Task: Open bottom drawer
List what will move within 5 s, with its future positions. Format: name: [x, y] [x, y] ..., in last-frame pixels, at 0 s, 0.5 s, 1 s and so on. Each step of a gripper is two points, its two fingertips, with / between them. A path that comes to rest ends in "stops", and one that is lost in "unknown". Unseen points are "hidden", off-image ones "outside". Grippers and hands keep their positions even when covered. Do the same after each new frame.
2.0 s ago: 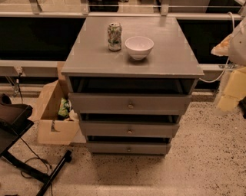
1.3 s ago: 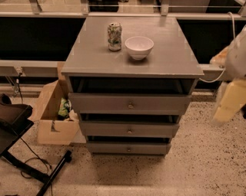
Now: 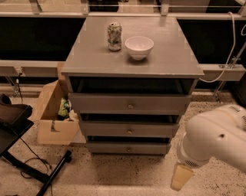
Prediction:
robot gripper with yellow fingers: [175, 189]/[184, 135] [166, 192]/[175, 140] [160, 187]/[168, 140] [150, 181]/[157, 139] [142, 175]/[148, 137] [140, 175]/[146, 139] [139, 178]/[145, 142] [140, 178]/[145, 144] [143, 174]/[146, 142] [142, 173]/[145, 143] [142, 172]/[145, 144]

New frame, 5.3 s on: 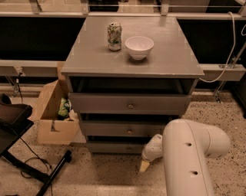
robot gripper with yellow fingers: [141, 171]/[145, 145] [140, 169]/[144, 143] [140, 166]/[143, 141] [139, 162]/[143, 141] [141, 156]/[143, 146] [142, 152]/[143, 147] [143, 150]/[143, 147] [143, 150]/[143, 147] [143, 150]/[143, 147] [143, 150]/[143, 147] [141, 155]/[143, 146]

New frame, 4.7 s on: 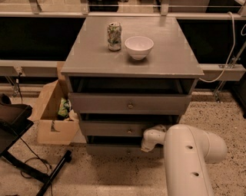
gray bottom drawer: [128, 147] [128, 147] [128, 147] [128, 148] [128, 152] [128, 151] [128, 151] [128, 152] [128, 153] stops
robot gripper with yellow fingers: [143, 150]/[143, 147] [140, 159]/[143, 143] [140, 163]/[144, 142] [143, 163]/[145, 146] [147, 163]/[148, 154] [144, 168]/[147, 149] [143, 170]/[148, 147] [145, 172]/[148, 153] [147, 169]/[148, 156] [147, 169]/[148, 158] [146, 173]/[149, 155]

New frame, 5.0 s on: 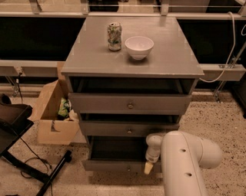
gray bottom drawer: [128, 155] [128, 155] [128, 155] [128, 155] [128, 155] [128, 156] [128, 161] [128, 163] stops
robot gripper with yellow fingers: [146, 173]/[149, 155] [145, 175]/[148, 153] [143, 176]/[148, 150] [143, 177]/[148, 150] [142, 180]/[147, 154] [145, 182]/[148, 162] [148, 181]/[149, 171] [148, 183]/[149, 173] [147, 184]/[149, 173] [146, 185]/[148, 173] [143, 193]/[148, 166]

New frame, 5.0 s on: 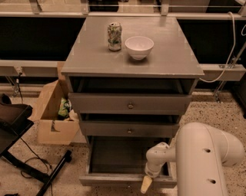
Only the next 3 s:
gray bottom drawer: [128, 163] [128, 163] [128, 163] [129, 169] [129, 171] stops
robot gripper with yellow fingers: [143, 193]/[148, 166] [143, 193]/[149, 168] [146, 194]/[152, 173] [149, 194]/[155, 183] [151, 194]/[156, 186] [150, 194]/[155, 184] [148, 194]/[155, 178]

